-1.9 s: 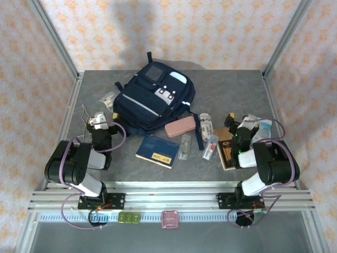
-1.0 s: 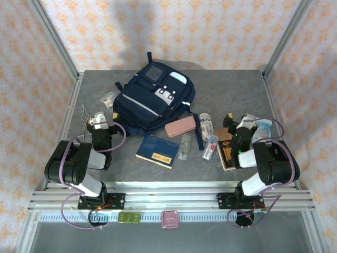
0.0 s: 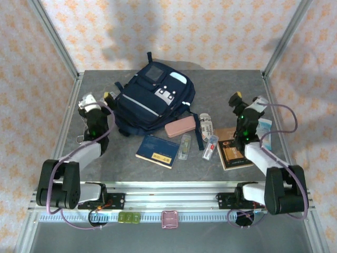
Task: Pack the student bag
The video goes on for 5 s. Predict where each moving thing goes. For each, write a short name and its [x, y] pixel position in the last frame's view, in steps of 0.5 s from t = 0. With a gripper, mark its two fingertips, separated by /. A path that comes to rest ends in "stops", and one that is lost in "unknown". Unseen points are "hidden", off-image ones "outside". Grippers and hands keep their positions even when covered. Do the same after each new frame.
navy blue backpack: [154, 98] [154, 98] [154, 97] [159, 97] [169, 96] [177, 95] [176, 96] [176, 96] [176, 96] [176, 96] [173, 97]
robot's left gripper: [86, 103]/[104, 94] [120, 112]/[129, 106] [127, 124]/[133, 120] [131, 118]/[132, 117] [141, 101]/[142, 100] [144, 96]/[151, 95] [170, 126]/[178, 128] [172, 119]/[182, 123] [179, 113]/[183, 115] [177, 117]/[177, 117] [164, 122]/[164, 122]
robot's right gripper: [240, 94]/[255, 104] [215, 84]/[222, 91] [187, 90]/[192, 95] [191, 90]/[191, 90] [204, 88]/[204, 88] [207, 90]/[207, 90] [207, 91]/[207, 91] [207, 90]/[207, 90] [206, 90]/[206, 90] [206, 90]/[206, 90] [209, 93]/[209, 93]

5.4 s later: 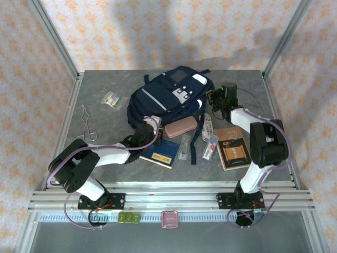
navy blue backpack: [170, 98] [170, 96] [170, 96] [171, 97] [167, 96] [161, 96] [156, 95] stops
robot's left gripper: [161, 129]/[161, 129] [164, 126]/[164, 126] [168, 125]/[168, 125] [171, 127]/[171, 127] [166, 130]/[166, 130] [153, 129]/[153, 129] [154, 126]/[154, 126] [166, 123]/[166, 123] [170, 121]/[170, 121] [169, 127]/[169, 127] [151, 127]/[151, 127]
robot's right gripper: [208, 94]/[208, 94] [208, 85]/[210, 91] [198, 100]/[202, 108] [175, 114]/[179, 122] [176, 119]/[176, 119] [182, 112]/[182, 112] [181, 98]/[183, 101] [190, 96]/[194, 102] [177, 112]/[181, 118] [175, 120]/[175, 120] [178, 116]/[178, 116]

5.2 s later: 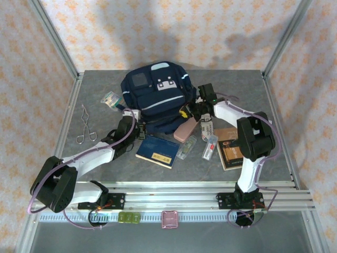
navy blue backpack: [158, 96] [161, 94] [162, 94] [162, 94] [161, 93] [158, 93] [155, 93] [152, 92] stops
robot's left gripper: [142, 125]/[142, 125] [157, 123]/[157, 123] [171, 121]/[171, 121] [171, 120]/[171, 120] [171, 124]/[171, 124] [157, 124]/[157, 124] [138, 117]/[138, 117] [135, 116]/[137, 116] [129, 111]/[138, 109] [141, 150]/[149, 148] [140, 159]/[146, 157]
robot's right gripper: [181, 112]/[181, 113] [190, 96]/[190, 96] [200, 88]/[205, 94] [182, 109]/[187, 115] [177, 118]/[178, 120] [176, 119]/[176, 119] [177, 115]/[177, 115] [176, 108]/[177, 108] [181, 96]/[187, 99] [168, 124]/[174, 125] [165, 135]/[170, 135]

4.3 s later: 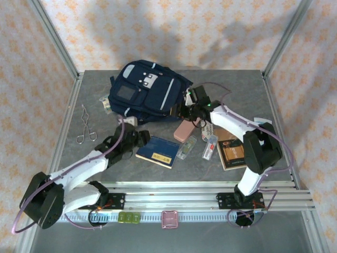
blue notebook with yellow label: [157, 151] [157, 151] [156, 147] [155, 144] [155, 143] [153, 144] [150, 145] [150, 135] [157, 111] [159, 107] [156, 112]
robot's left gripper: [139, 134]/[147, 133] [142, 159]/[149, 157] [137, 152]/[143, 150] [137, 143]/[141, 141] [137, 142]/[141, 141] [138, 142]/[141, 142] [137, 142]/[139, 141] [133, 144]/[141, 141] [125, 117]/[141, 112] [138, 107]/[149, 108] [146, 109]/[151, 112]
robot's right gripper: [172, 113]/[179, 115] [165, 133]/[171, 134] [161, 135]/[167, 135] [159, 137]/[166, 137] [161, 135]/[168, 136] [159, 139]/[164, 139] [155, 140]/[159, 142] [156, 140]/[156, 140] [163, 109]/[164, 109] [166, 106]/[166, 106] [164, 112]/[164, 112]

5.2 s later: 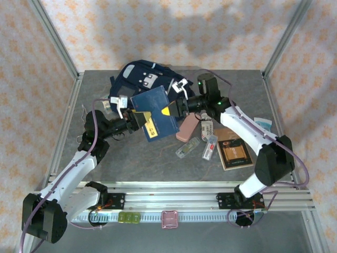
blue notebook with yellow label: [155, 113] [150, 106] [144, 99] [140, 96] [170, 86] [203, 88] [210, 92] [210, 95] [207, 97] [190, 98] [176, 99]
robot's left gripper: [148, 112]/[150, 113] [143, 108]/[143, 108] [135, 99]/[135, 98] [134, 98]/[134, 98] [137, 100]/[141, 97] [158, 98]/[168, 96] [168, 96]/[178, 98] [171, 101]/[171, 101] [163, 89]/[163, 89] [160, 84]/[160, 84] [153, 76]/[153, 76]
robot's right gripper: [163, 112]/[163, 112] [163, 110]/[164, 109] [158, 105]/[159, 106] [152, 103]/[153, 103] [172, 95]/[173, 96] [213, 94]/[213, 95] [215, 100]/[216, 101] [215, 101]/[216, 102] [212, 104]/[213, 105] [193, 105]/[194, 106] [177, 103]/[177, 103]

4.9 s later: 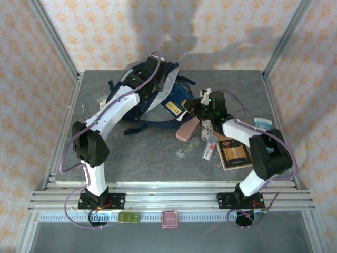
navy blue backpack: [152, 95] [154, 97] [154, 98] [153, 98] [150, 97] [149, 98] [155, 100] [153, 98] [148, 96] [146, 95] [145, 94]
robot's left gripper: [154, 78]/[154, 78] [154, 76]/[154, 76] [156, 81]/[156, 81] [156, 82]/[156, 82] [156, 83]/[156, 83] [154, 85]/[154, 85] [151, 84]/[151, 84] [158, 88]/[158, 88] [154, 87]/[154, 87] [157, 95]/[167, 96] [164, 117]/[174, 117]
robot's right gripper: [182, 104]/[183, 105] [155, 94]/[155, 95] [142, 92]/[144, 96] [154, 98]/[157, 102] [153, 97]/[153, 97] [154, 100]/[158, 104] [171, 104]/[176, 108] [194, 100]/[198, 104] [198, 108]/[203, 112] [222, 124]/[228, 131] [225, 136]/[231, 143]

